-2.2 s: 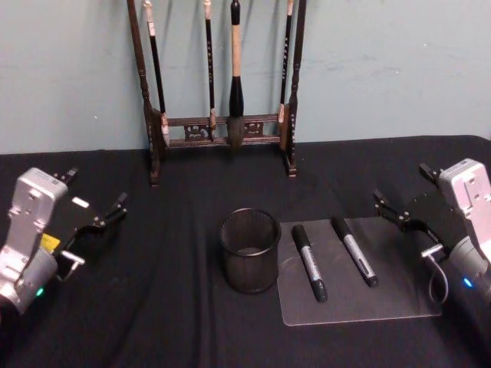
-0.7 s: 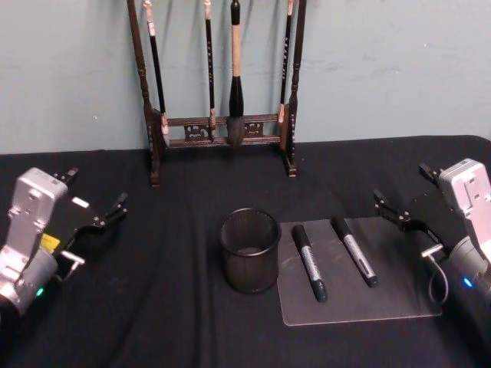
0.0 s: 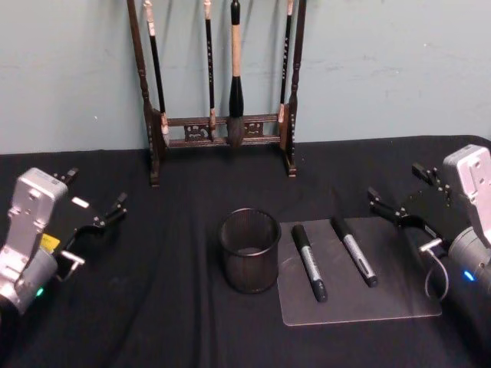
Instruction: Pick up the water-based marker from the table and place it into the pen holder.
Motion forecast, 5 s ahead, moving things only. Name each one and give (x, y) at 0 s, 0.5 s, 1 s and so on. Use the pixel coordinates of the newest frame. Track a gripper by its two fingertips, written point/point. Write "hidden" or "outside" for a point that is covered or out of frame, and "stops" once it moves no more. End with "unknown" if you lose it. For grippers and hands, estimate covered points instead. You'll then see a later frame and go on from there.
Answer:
black marker with white label: (354, 251) (354, 251) (354, 251) (354, 251) (354, 251) (354, 251) (354, 251) (355, 243) (354, 215) (327, 175) (281, 170)
robot's right gripper: (374, 193)/(416, 170) (353, 206)/(393, 188) (338, 222)/(375, 204) (333, 232)/(370, 214) (330, 241)/(366, 223) (329, 244)/(365, 225) (333, 241)/(360, 227) (343, 236)/(352, 231) (341, 205)/(351, 201) (311, 150)/(321, 144) (259, 154)/(268, 147)

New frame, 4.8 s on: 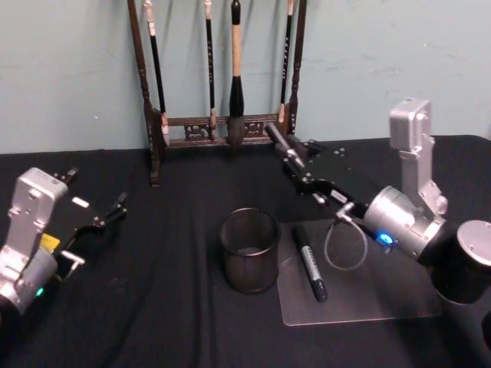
black marker with white label: (297, 166) (256, 177) (241, 190) (235, 198) (236, 212) (238, 234) (240, 240) stops
robot's right gripper: (279, 149)/(288, 143) (238, 162)/(246, 155) (218, 178)/(225, 171) (216, 186)/(223, 179) (217, 187)/(225, 180) (209, 192)/(229, 174) (205, 198)/(235, 170) (227, 181)/(260, 155) (268, 180)/(303, 156) (286, 209)/(321, 186) (289, 240)/(323, 216)

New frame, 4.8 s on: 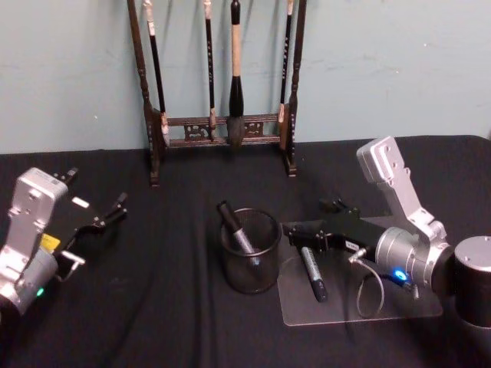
black marker with white label: (309, 263) (309, 263) (309, 263) (309, 263) (309, 263) (312, 260) (312, 247) (314, 216) (300, 185) (258, 173) (238, 184)
robot's right gripper: (288, 228)/(322, 204) (289, 248)/(323, 225) (289, 255)/(322, 232) (287, 257)/(321, 235) (291, 254)/(316, 237) (300, 249)/(309, 243) (296, 239)/(305, 234) (302, 200)/(310, 195) (291, 166)/(300, 161) (244, 152)/(253, 147) (216, 172)/(225, 166)

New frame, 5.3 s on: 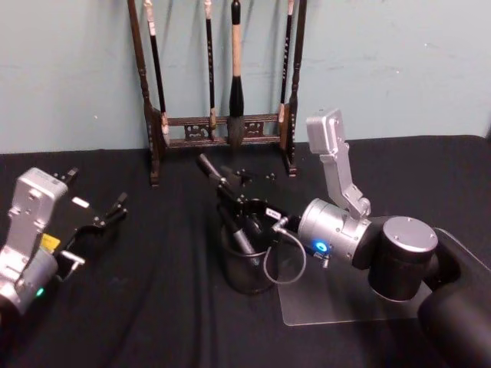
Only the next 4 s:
black marker with white label: (229, 194) (230, 197) (244, 232) stops
robot's right gripper: (214, 179)/(222, 174) (213, 183)/(222, 177) (205, 186)/(228, 171) (201, 189)/(234, 167) (246, 156)/(282, 138) (320, 162)/(359, 147) (337, 187)/(377, 172) (334, 196)/(373, 181) (334, 195)/(373, 181)

